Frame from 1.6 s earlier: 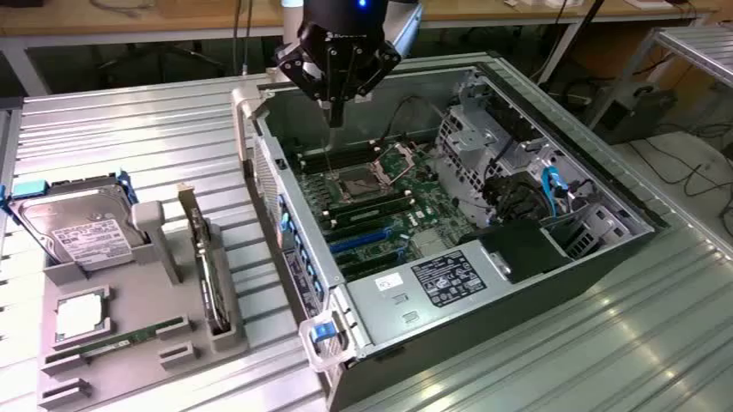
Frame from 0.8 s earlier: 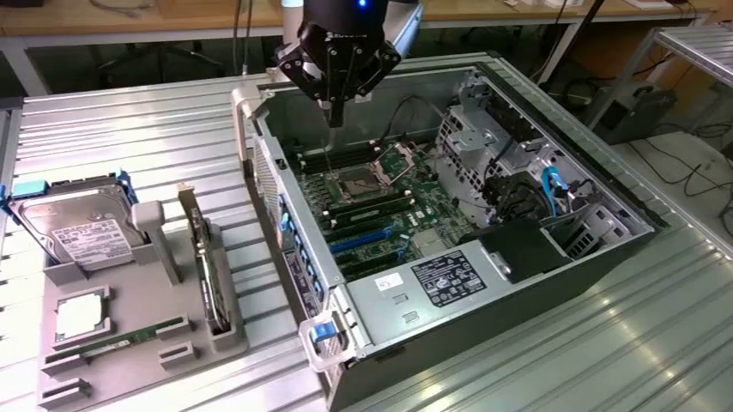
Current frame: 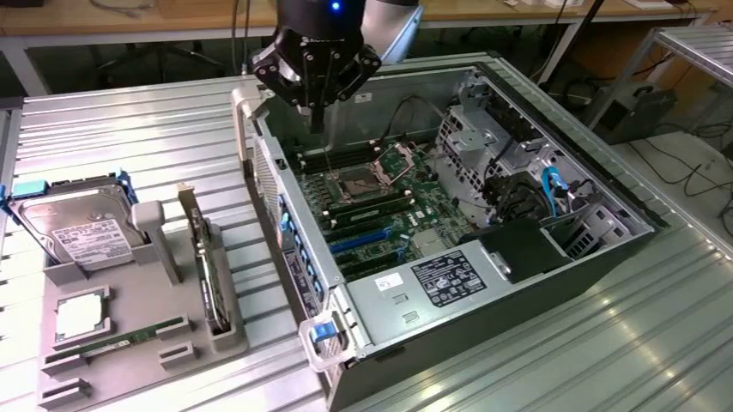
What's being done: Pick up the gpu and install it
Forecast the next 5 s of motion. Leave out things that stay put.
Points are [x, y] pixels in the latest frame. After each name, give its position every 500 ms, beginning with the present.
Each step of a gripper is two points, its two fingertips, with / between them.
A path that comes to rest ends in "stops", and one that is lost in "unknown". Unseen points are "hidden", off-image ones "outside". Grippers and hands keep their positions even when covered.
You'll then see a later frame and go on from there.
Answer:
gripper: [316, 129]/[316, 129] [291, 140]/[290, 140] [277, 150]/[277, 150] [264, 161]/[263, 162] [250, 173]/[249, 173] [229, 188]/[228, 188] [211, 199]/[210, 199] [188, 210]/[188, 210] [188, 210]/[188, 210] [188, 210]/[188, 210] [195, 208]/[181, 211]

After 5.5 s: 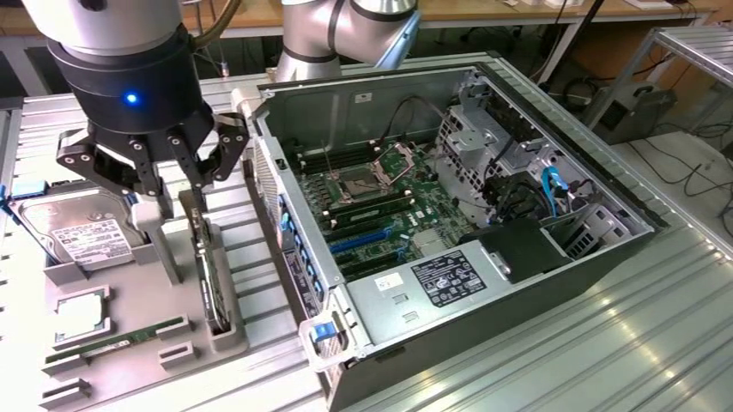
gripper: [203, 208]/[174, 214] [205, 215]/[176, 221] [207, 224]/[179, 229] [209, 231]/[182, 237] [211, 239]/[184, 245] [210, 246]/[183, 251] [211, 254]/[185, 259] [213, 259]/[187, 264] [215, 264]/[190, 269] [216, 268]/[192, 274] [217, 272]/[193, 278]

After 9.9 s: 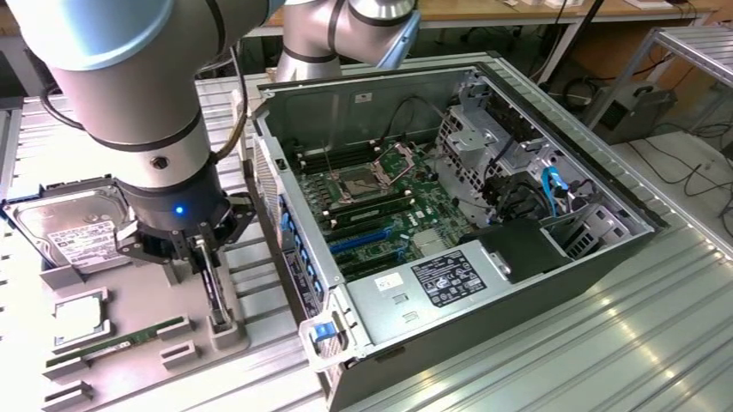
graphics card with black fan: [205, 253] [204, 241] [204, 228] [204, 216] [211, 200] [219, 186] [234, 174] [258, 164] [282, 154] [306, 145] [330, 140]
gripper: [216, 263]/[201, 268] [214, 252]/[199, 257] [213, 242]/[197, 247] [214, 229]/[198, 234] [218, 215]/[202, 219] [226, 200]/[209, 205] [238, 183]/[219, 188] [256, 163]/[237, 167] [285, 148]/[267, 151] [314, 142]/[297, 145] [340, 137]/[324, 140]

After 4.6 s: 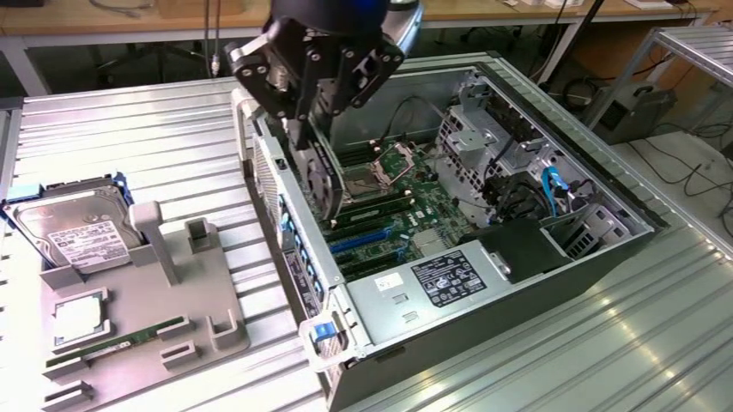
graphics card with black fan: [310, 143] [335, 139] [360, 135] [375, 135] [391, 135] [407, 135] [417, 137] stops
gripper: [319, 141]/[302, 144] [344, 137]/[328, 140] [365, 137]/[350, 140] [383, 137]/[369, 140] [400, 136]/[387, 139] [416, 136]/[404, 139] [430, 138]/[419, 140] stops

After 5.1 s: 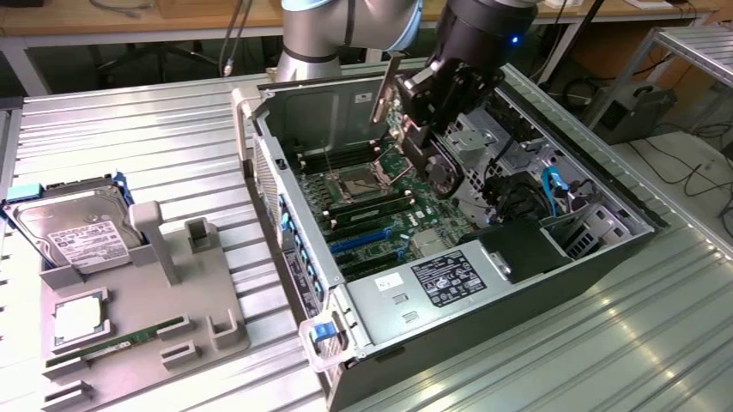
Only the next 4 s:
graphics card with black fan: [421, 138] [419, 140] [417, 142] [415, 143] [412, 146] [409, 149] [407, 152] [405, 155] [403, 158]
gripper: [431, 139]/[420, 142] [429, 140]/[420, 144] [427, 141]/[419, 146] [426, 142]/[419, 149] [425, 144]/[419, 151] [422, 148]/[419, 155] [421, 150]/[419, 158] stops

